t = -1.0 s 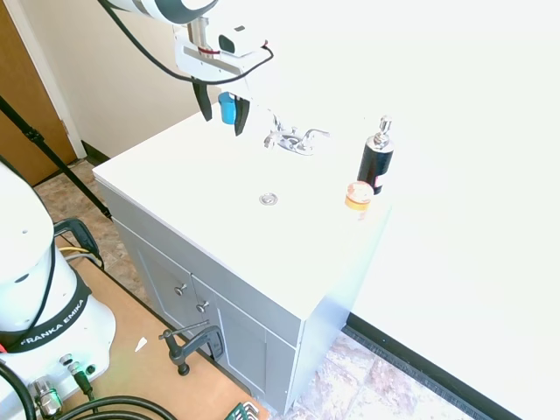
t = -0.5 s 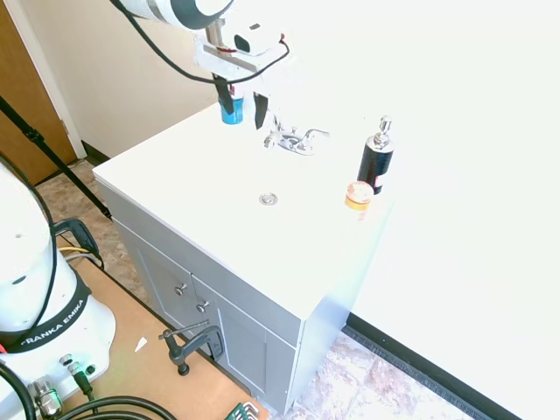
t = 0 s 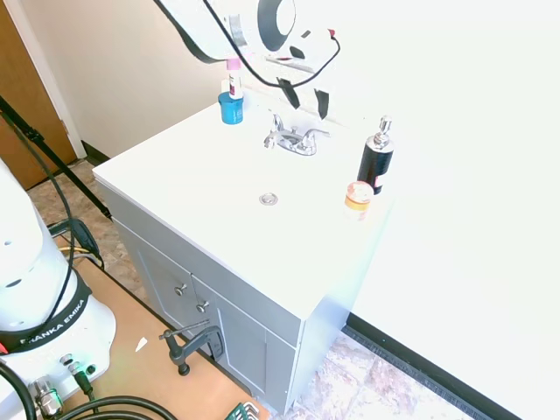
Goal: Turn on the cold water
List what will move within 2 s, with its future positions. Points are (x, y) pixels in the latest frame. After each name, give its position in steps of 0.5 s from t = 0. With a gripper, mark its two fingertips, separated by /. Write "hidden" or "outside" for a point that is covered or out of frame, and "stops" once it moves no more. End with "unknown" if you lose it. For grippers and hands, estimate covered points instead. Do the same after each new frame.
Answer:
gripper: (324, 102)/(300, 93) (343, 111)/(319, 104) (350, 119)/(326, 115) (347, 127)/(322, 122) (333, 130)/(309, 122)

